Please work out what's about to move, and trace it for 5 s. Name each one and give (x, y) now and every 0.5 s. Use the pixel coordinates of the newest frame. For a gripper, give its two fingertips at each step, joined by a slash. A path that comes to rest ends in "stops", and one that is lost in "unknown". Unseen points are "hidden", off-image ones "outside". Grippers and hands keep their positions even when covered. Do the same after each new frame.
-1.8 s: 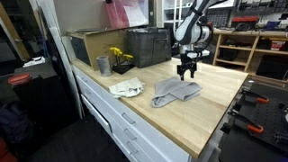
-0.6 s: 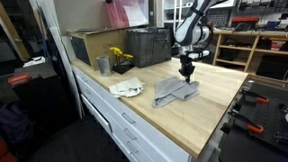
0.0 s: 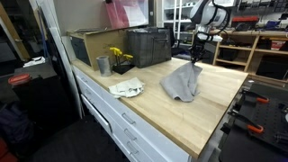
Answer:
grey towel: (183, 83) (190, 73) (197, 74) (196, 76) (196, 76) (196, 76) (194, 76) (188, 78) (182, 80) (179, 81) (178, 81)
gripper: (194, 63)/(193, 63) (202, 50)/(202, 50) (215, 48)/(210, 47) (203, 54)/(191, 53) (189, 67)/(177, 66) (187, 78)/(177, 81) (184, 80)/(180, 82) (178, 80)/(177, 80) (166, 66)/(165, 66) (167, 62)/(161, 61) (186, 64)/(176, 63)

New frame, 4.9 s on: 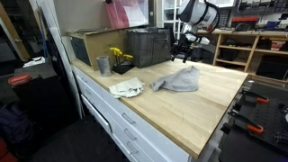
grey towel: (178, 81) (178, 81) (178, 81) (178, 81) (179, 81) (182, 82) (190, 85) (194, 86) (196, 85) (193, 81) (189, 81)
gripper: (184, 63)/(173, 62) (195, 76)/(184, 75) (203, 86)/(191, 86) (201, 88)/(191, 89) (196, 87)/(194, 87) (201, 83)/(201, 83) (218, 83)/(217, 83) (223, 79)/(222, 79) (221, 76)/(220, 77) (187, 62)/(186, 62) (166, 53)/(164, 53)

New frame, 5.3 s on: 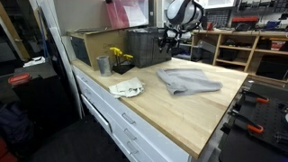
grey towel: (188, 81) (188, 81) (188, 81) (188, 81) (188, 81) (188, 81) (188, 81) (185, 82) (182, 83) (178, 84) (177, 85)
gripper: (167, 53)/(161, 53) (175, 58)/(164, 58) (184, 72)/(172, 73) (192, 82)/(180, 84) (189, 88)/(182, 89) (184, 88)/(184, 88) (167, 80)/(167, 80) (149, 75)/(148, 75) (149, 74)/(144, 74) (171, 69)/(160, 67) (198, 80)/(185, 79)

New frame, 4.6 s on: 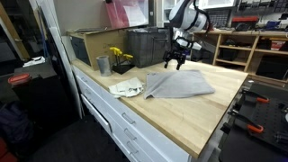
grey towel: (177, 85) (177, 85) (177, 85) (177, 85) (177, 85) (177, 85) (176, 85) (176, 85) (175, 85) (168, 85) (163, 85)
gripper: (178, 70)/(167, 69) (200, 82)/(187, 80) (209, 81)/(196, 81) (211, 81)/(198, 81) (207, 80)/(199, 79) (200, 79)/(199, 79) (202, 76)/(202, 76) (198, 70)/(197, 70) (182, 69)/(182, 69) (166, 67)/(166, 67) (157, 67)/(156, 67)

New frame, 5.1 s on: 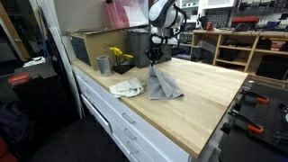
grey towel: (162, 85) (161, 86) (161, 86) (161, 86) (161, 86) (161, 86) (161, 86) (161, 86) (168, 81) (176, 76) (180, 75)
gripper: (153, 66)/(152, 66) (152, 63)/(145, 62) (168, 64)/(156, 64) (179, 75)/(168, 75) (179, 75)/(167, 74) (172, 72)/(161, 72) (168, 73)/(160, 74) (162, 74)/(161, 74) (171, 72)/(170, 72) (194, 69)/(194, 69) (207, 69)/(202, 69)

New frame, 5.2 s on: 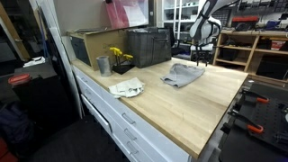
gripper: (206, 66)/(198, 65) (189, 64)/(177, 62) (179, 73)/(167, 71) (179, 77)/(168, 75) (175, 80)/(170, 79) (172, 79)/(172, 79) (167, 74)/(167, 74) (161, 66)/(156, 65) (178, 60)/(167, 58) (192, 66)/(181, 63) (190, 72)/(181, 68)

